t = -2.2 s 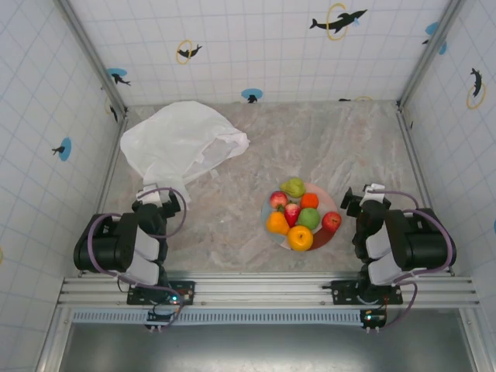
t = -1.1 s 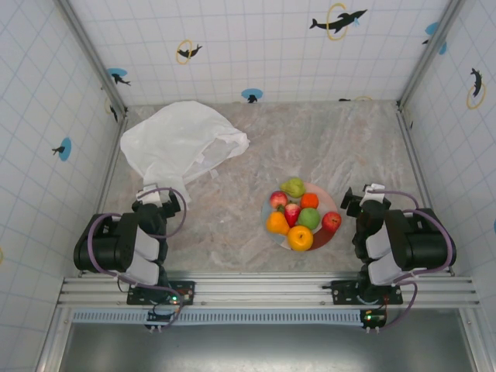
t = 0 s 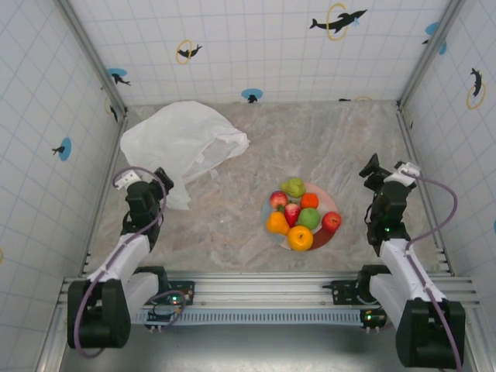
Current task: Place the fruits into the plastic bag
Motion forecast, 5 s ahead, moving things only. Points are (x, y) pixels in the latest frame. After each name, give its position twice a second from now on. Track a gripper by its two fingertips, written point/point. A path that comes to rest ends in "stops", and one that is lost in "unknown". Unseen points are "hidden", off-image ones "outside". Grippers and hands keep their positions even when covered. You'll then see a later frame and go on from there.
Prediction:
white plastic bag: (180, 146) (180, 145) (180, 144) (188, 139) (208, 153) (211, 157) (213, 156) (215, 154) (215, 155) (215, 160) (218, 163)
robot's left gripper: (141, 185)/(161, 169) (163, 200)/(186, 187) (168, 205)/(186, 198) (192, 193)/(192, 193) (206, 199)/(206, 199) (203, 206)/(203, 206) (200, 208)/(200, 208) (169, 199)/(185, 194) (188, 167)/(207, 166) (215, 161)/(233, 167) (223, 166)/(227, 167)
robot's right gripper: (375, 155)/(401, 169) (308, 160)/(335, 159) (294, 172)/(321, 168) (291, 180)/(317, 173) (277, 171)/(301, 162) (265, 159)/(286, 151) (271, 163)/(277, 160) (273, 148)/(273, 148) (269, 144)/(270, 144) (269, 151)/(269, 151) (266, 149)/(267, 149)

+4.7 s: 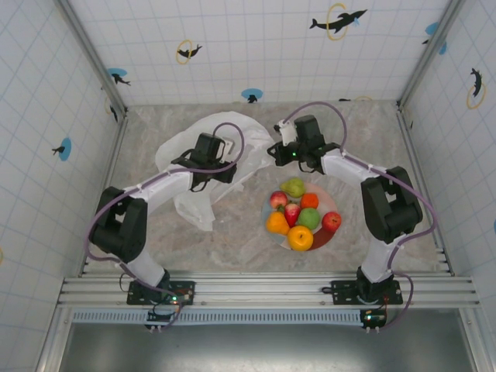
white plastic bag: (215, 161) (220, 163) (223, 166) (225, 166) (225, 163) (223, 162) (220, 164) (220, 169) stops
green pear: (294, 187) (294, 187) (294, 187) (294, 187) (294, 187) (296, 187) (292, 186) (292, 186) (292, 186) (292, 185) (296, 177)
robot's left gripper: (218, 164)/(235, 170) (226, 163)/(226, 163) (224, 155)/(224, 155) (219, 148)/(219, 148) (216, 146)/(216, 146) (206, 143)/(206, 143) (211, 149)/(211, 149) stops
robot's right gripper: (268, 151)/(268, 151) (265, 138)/(272, 135) (260, 152)/(283, 147) (266, 157)/(285, 158) (260, 165)/(266, 165) (277, 165)/(277, 165) (259, 162)/(271, 161) (276, 170)/(299, 165) (285, 187)/(307, 183) (284, 186)/(302, 184) (290, 179)/(302, 178)

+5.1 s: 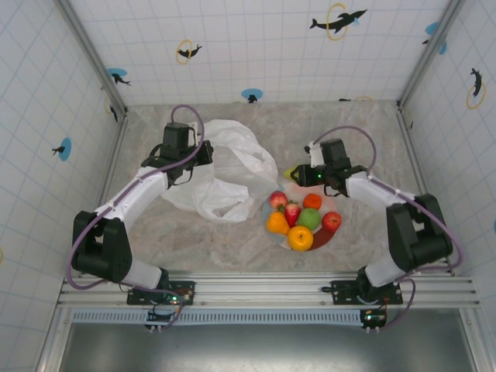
green pear: (297, 174) (271, 183) (254, 178) (241, 168) (230, 167) hidden (215, 177) stops
robot's left gripper: (212, 149)/(212, 149) (213, 150)/(213, 150) (216, 149)/(216, 149) (220, 150)/(220, 150) (222, 151)/(222, 151) (221, 151)/(221, 151) (217, 151)/(217, 151) stops
robot's right gripper: (291, 175)/(304, 173) (266, 191)/(277, 183) (244, 187)/(255, 178) (239, 167)/(253, 164) (213, 168)/(227, 168) (220, 171)/(234, 169) (244, 178)/(261, 170) (262, 209)/(280, 194) (268, 231)/(282, 211) (270, 233)/(282, 214) (271, 230)/(280, 215)

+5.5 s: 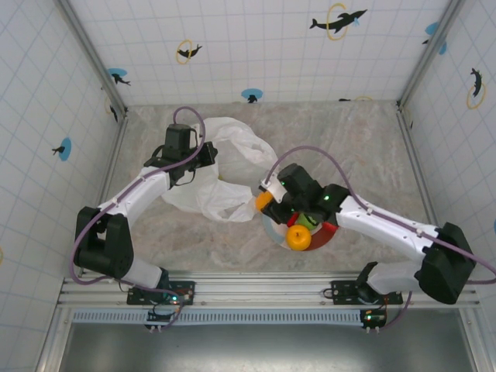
orange pear: (266, 203) (253, 190) (241, 177) (240, 163) (229, 161) (225, 161) (225, 163) (228, 165) stops
robot's right gripper: (263, 211)/(274, 197) (260, 177)/(274, 167) (237, 182)/(248, 173) (234, 163)/(249, 161) (220, 154)/(238, 156) (224, 164)/(239, 163) (246, 170)/(262, 164) (251, 196)/(261, 187) (237, 212)/(248, 200) (269, 202)/(288, 188) (274, 208)/(294, 193)

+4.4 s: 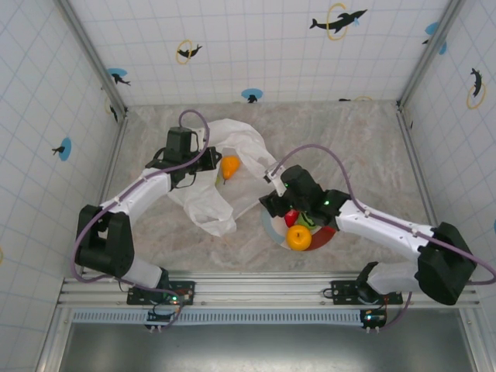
orange pear: (229, 167) (229, 167) (229, 167) (229, 167) (229, 167) (229, 166) (229, 165) (226, 162) (224, 160) stops
red strawberry: hidden hidden hidden hidden hidden (264, 192) (241, 188) (235, 177) (229, 167) (229, 168) (230, 171)
robot's right gripper: (261, 200)/(278, 186) (277, 210)/(297, 196) (271, 208)/(288, 193) (271, 209)/(284, 197) (268, 204)/(280, 192) (259, 201)/(271, 189) (236, 196)/(247, 184) (231, 183)/(242, 173) (223, 171)/(236, 164) (222, 173)/(239, 165) (233, 179)/(250, 168)

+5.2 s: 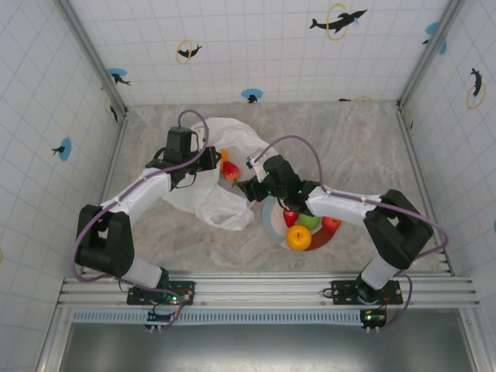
red strawberry: (291, 213) (291, 213) (291, 213) (291, 213) (291, 213) (285, 212) (265, 197) (245, 181) (232, 174) (228, 174) hidden
robot's right gripper: (239, 184)/(256, 172) (264, 189)/(284, 176) (277, 208)/(297, 196) (278, 214)/(297, 200) (279, 216)/(296, 203) (275, 212)/(286, 203) (262, 200)/(273, 192) (235, 177)/(246, 169) (225, 165)/(236, 160) (220, 170)/(231, 167) (212, 173)/(226, 168)

